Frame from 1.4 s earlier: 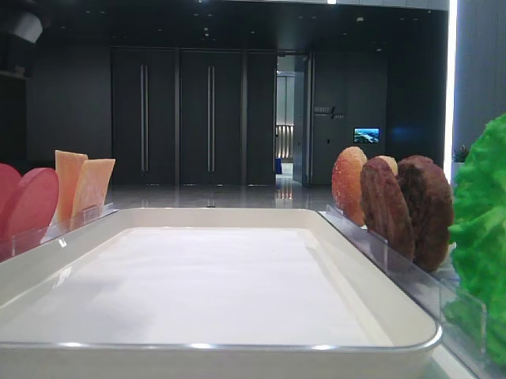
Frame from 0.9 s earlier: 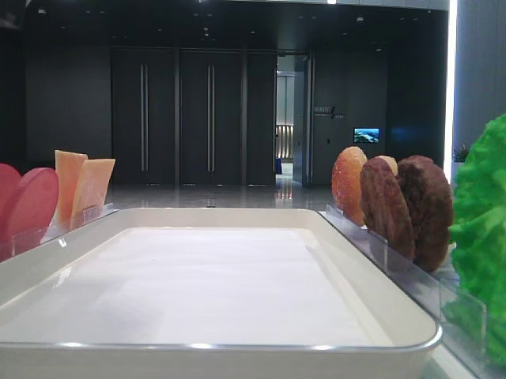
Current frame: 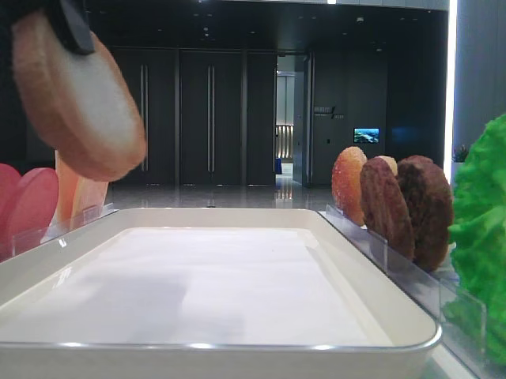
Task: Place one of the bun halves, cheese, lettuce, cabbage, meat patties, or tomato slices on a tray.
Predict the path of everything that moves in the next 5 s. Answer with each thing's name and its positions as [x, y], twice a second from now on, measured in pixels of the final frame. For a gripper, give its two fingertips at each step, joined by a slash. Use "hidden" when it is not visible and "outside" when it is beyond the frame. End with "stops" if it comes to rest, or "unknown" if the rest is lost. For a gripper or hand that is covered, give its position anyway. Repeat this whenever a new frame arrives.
round bun half: [79, 96] [163, 183] [200, 237] [205, 243] [193, 253] [176, 276] [168, 296] stops
black robot gripper: [84, 52]/[28, 73] [157, 140]/[119, 158] [192, 200]/[159, 218] [197, 208]/[164, 227] [204, 206]/[136, 250] [186, 200]/[83, 254] [115, 160]/[33, 200] [25, 87]/[0, 118] outside outside outside

